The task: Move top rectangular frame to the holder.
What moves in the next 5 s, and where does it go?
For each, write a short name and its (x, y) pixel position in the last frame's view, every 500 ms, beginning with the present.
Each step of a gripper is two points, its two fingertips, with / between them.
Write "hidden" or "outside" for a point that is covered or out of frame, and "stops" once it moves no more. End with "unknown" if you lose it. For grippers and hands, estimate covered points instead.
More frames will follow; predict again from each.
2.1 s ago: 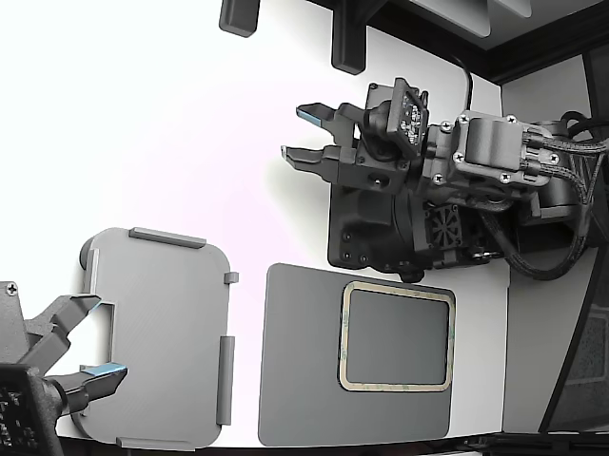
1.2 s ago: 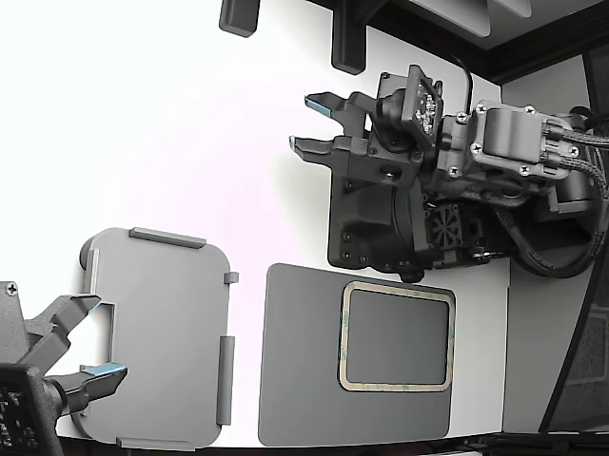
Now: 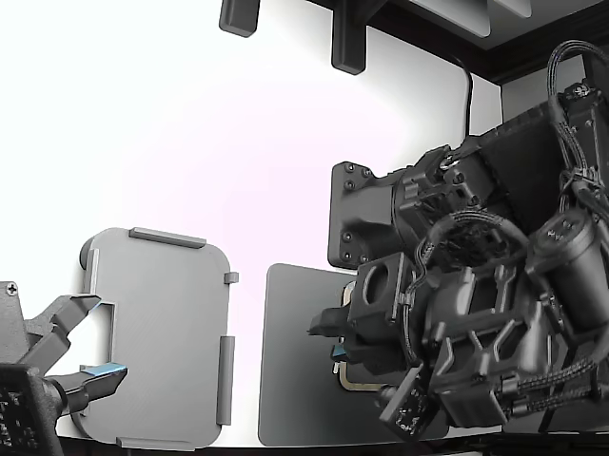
tan-edged rectangular frame: (398, 337) (398, 337) (398, 337) (398, 337) (398, 337) (398, 337) (398, 337) (401, 338) (405, 353) (409, 367) (379, 411)
right gripper: (332, 356)/(308, 332) (354, 385)/(341, 367) (358, 388)/(344, 367) (362, 391)/(346, 367) (355, 387)/(343, 363) (348, 381)/(336, 357) (348, 377)/(337, 354) (350, 368)/(343, 356) (351, 364)/(349, 360) (355, 367)/(352, 362) (331, 366)/(327, 360)

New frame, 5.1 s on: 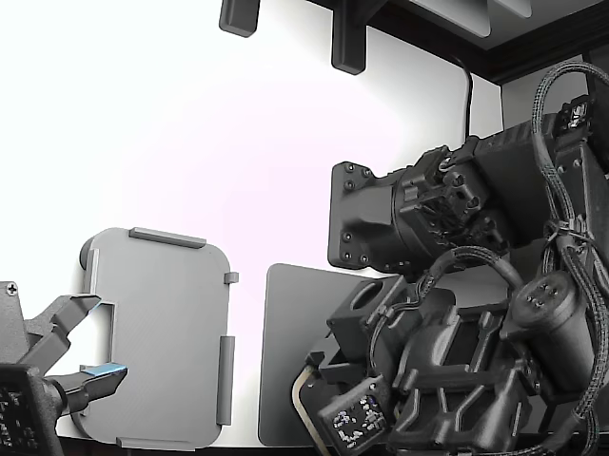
tan-edged rectangular frame: (371, 422) (282, 411) (227, 380) (185, 359) (168, 346) (166, 340) (165, 340) (165, 339) (164, 339) (161, 340) (158, 340)
right gripper: (324, 366)/(321, 359) (274, 325)/(274, 319) (230, 283)/(231, 277) (192, 261)/(194, 256) (174, 247)/(176, 241) (171, 242)/(173, 237) (171, 243)/(173, 238) (170, 243)/(172, 238) (169, 244)/(172, 239) (159, 246)/(176, 239) (152, 242)/(184, 234)

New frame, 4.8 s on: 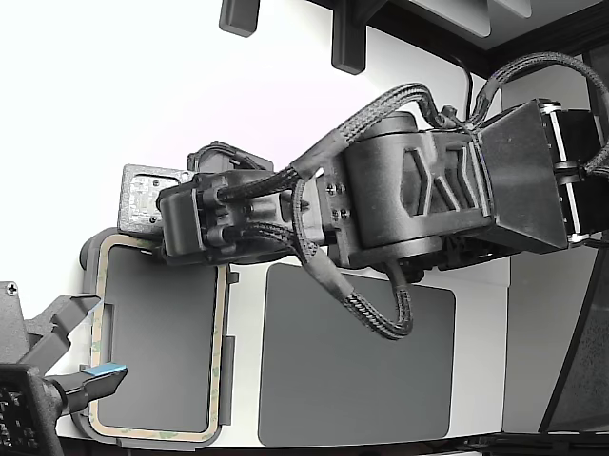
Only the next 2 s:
right gripper: (150, 247)/(181, 239) (155, 234)/(188, 226) (224, 114)/(207, 156) (260, 112)/(245, 153) (296, 109)/(283, 151)

